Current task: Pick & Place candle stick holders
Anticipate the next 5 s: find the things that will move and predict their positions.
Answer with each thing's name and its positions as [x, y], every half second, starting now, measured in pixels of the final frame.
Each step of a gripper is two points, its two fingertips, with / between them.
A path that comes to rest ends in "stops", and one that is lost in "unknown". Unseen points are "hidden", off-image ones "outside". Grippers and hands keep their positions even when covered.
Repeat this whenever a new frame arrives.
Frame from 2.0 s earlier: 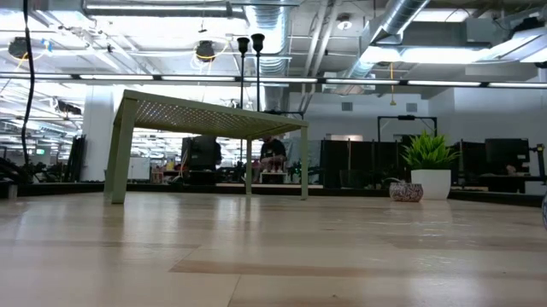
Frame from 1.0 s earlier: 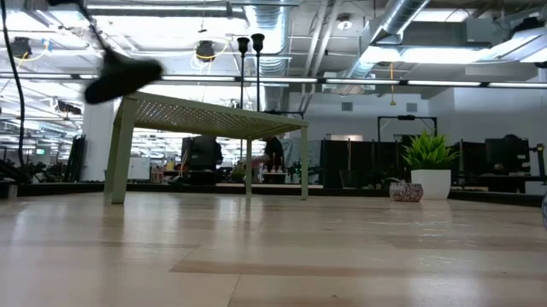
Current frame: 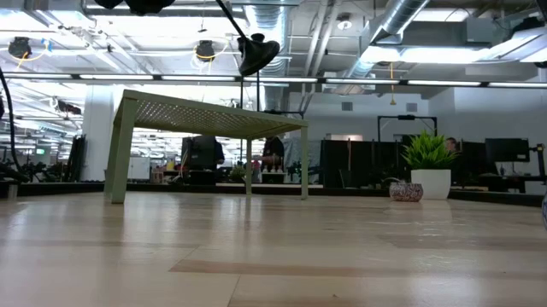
black candlestick holder: [232, 21] [238, 21] [240, 21] [243, 20] [248, 18] [256, 15] [263, 12] hidden hidden hidden [222, 32]
left gripper: [214, 0]/[210, 0] [222, 0]/[219, 0] [225, 0]/[222, 0] [228, 0]/[224, 0] [230, 0]/[225, 0] [231, 0]/[223, 0] [232, 0]/[221, 0] outside outside outside outside
right gripper: outside [229, 2]/[253, 0] [226, 5]/[248, 1] [222, 7]/[243, 3] [226, 7]/[244, 3] [236, 4]/[250, 1] [246, 1]/[255, 0] outside outside outside [214, 30]/[221, 29]

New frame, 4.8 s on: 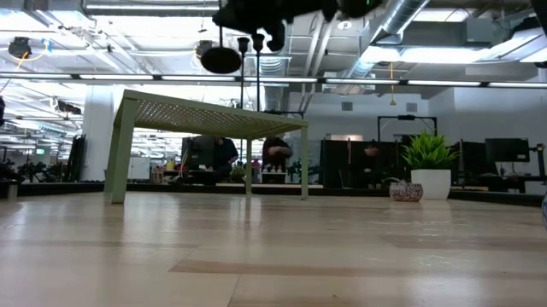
black candlestick holder: [220, 20] [223, 45] [223, 53] [224, 58] [227, 60] [231, 59] [232, 60] [233, 60] [232, 60] [226, 59] [215, 57]
left gripper: outside outside outside outside outside [191, 25]/[194, 14] [201, 46]/[209, 36] [217, 65]/[226, 56] [231, 77]/[240, 69] [227, 77]/[235, 72] [216, 72]/[222, 69]
right gripper: [213, 19]/[220, 17] [214, 44]/[222, 42] [215, 53]/[223, 51] [216, 62]/[224, 60] [215, 70]/[231, 69] [225, 57]/[243, 59] outside outside outside outside outside

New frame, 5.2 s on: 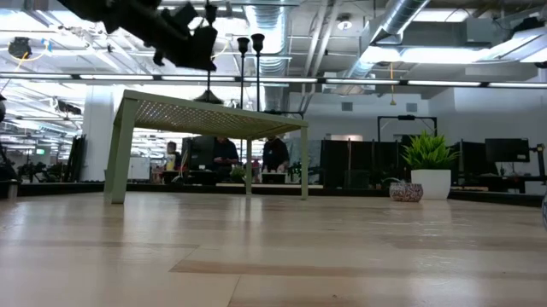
black candlestick holder: [209, 56] [211, 68] [213, 79] stops
left gripper: [211, 70]/[216, 68] [212, 82]/[217, 81] [212, 95]/[218, 93] [212, 95]/[218, 94] [211, 95]/[220, 92] [199, 84]/[212, 81] [188, 66]/[203, 60] [186, 55]/[200, 46] [183, 53]/[196, 44] stops

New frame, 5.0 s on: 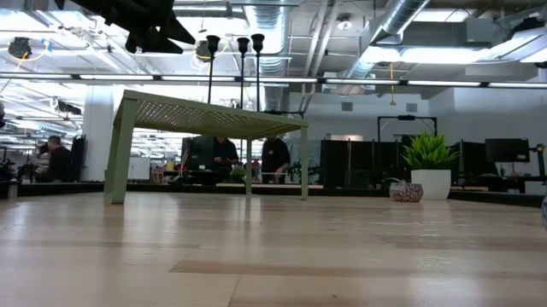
black candlestick holder: hidden hidden hidden hidden hidden hidden hidden [320, 51] [303, 51] [292, 51] [291, 50]
left gripper: [183, 53]/[196, 43] [183, 53]/[196, 43] [183, 52]/[196, 42] [183, 52]/[196, 42] [183, 52]/[196, 42] [185, 52]/[196, 40] [194, 53]/[198, 30] [216, 56]/[217, 28] [259, 63]/[261, 38] [289, 65]/[292, 45] [299, 60]/[303, 46]
right gripper: outside outside outside outside outside outside outside [329, 21]/[336, 18] [310, 19]/[318, 18] [296, 16]/[306, 16] [291, 14]/[303, 14]

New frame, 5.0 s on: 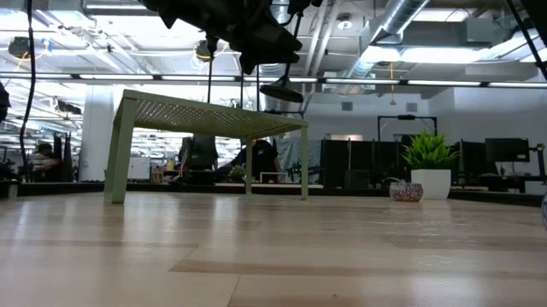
black candlestick holder: [291, 50] [289, 46] [288, 41] [376, 155] [408, 187] [416, 188] [417, 188] [416, 188] [417, 187] [415, 171] [462, 190]
left gripper: [299, 60]/[303, 46] [293, 50]/[297, 41] [287, 40]/[292, 35] [256, 19]/[260, 14] [241, 3]/[244, 2] outside outside outside outside outside [268, 63]/[274, 50]
right gripper: [291, 14]/[303, 14] outside outside outside [400, 26]/[405, 22] [429, 110]/[434, 107] [434, 158]/[444, 159] [431, 191]/[448, 197] [434, 191]/[442, 192] [434, 164]/[438, 162] [426, 113]/[431, 111]

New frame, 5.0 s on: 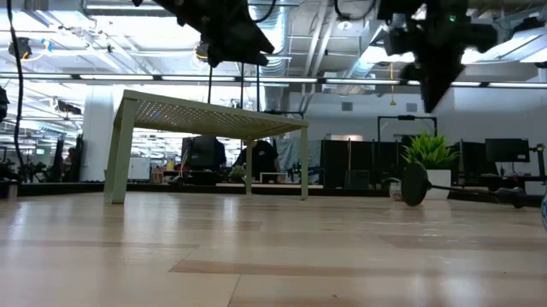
black candlestick holder: [462, 190] [458, 191] [451, 190] [449, 190] [450, 159] [419, 119] [389, 78] [358, 37] [350, 32] [335, 27] [323, 23]
small patterned pot: [406, 192] [406, 192] [406, 192] [406, 192] [421, 192] stops
left gripper: [268, 63]/[274, 50] [264, 38]/[269, 20] [264, 38]/[268, 17] [262, 32]/[268, 12] [262, 32]/[268, 12] [272, 40]/[276, 11] [282, 48]/[285, 10] [292, 56]/[293, 9] [308, 56]/[305, 4] [320, 59]/[315, 3] [329, 56]/[325, 1]
right gripper: [426, 113]/[431, 111] [439, 157]/[450, 154] [454, 185]/[467, 183] [458, 205]/[462, 203] [450, 176]/[455, 174] [425, 140]/[430, 138] [400, 103]/[405, 102] [374, 67]/[380, 66] [364, 63]/[370, 62] [347, 60]/[354, 59] [336, 58]/[343, 57]

